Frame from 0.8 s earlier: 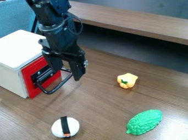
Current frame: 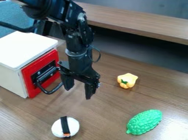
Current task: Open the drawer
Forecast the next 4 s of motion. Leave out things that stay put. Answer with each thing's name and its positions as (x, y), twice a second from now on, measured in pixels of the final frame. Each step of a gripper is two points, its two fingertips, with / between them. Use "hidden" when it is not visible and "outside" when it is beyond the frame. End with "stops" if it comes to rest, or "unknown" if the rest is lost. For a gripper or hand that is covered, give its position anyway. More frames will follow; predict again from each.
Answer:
wooden drawer with red front and black handle: (26, 66) (26, 66) (26, 66) (26, 66) (27, 66) (43, 73) (52, 77) (53, 77) (54, 78)
black robot gripper: (69, 89)/(88, 98) (63, 81)/(82, 89) (53, 76)/(73, 84) (52, 84)/(71, 91) (60, 94)/(77, 101) (76, 98)/(94, 107) (86, 101)/(104, 110) (81, 91)/(101, 102) (79, 84)/(99, 97)

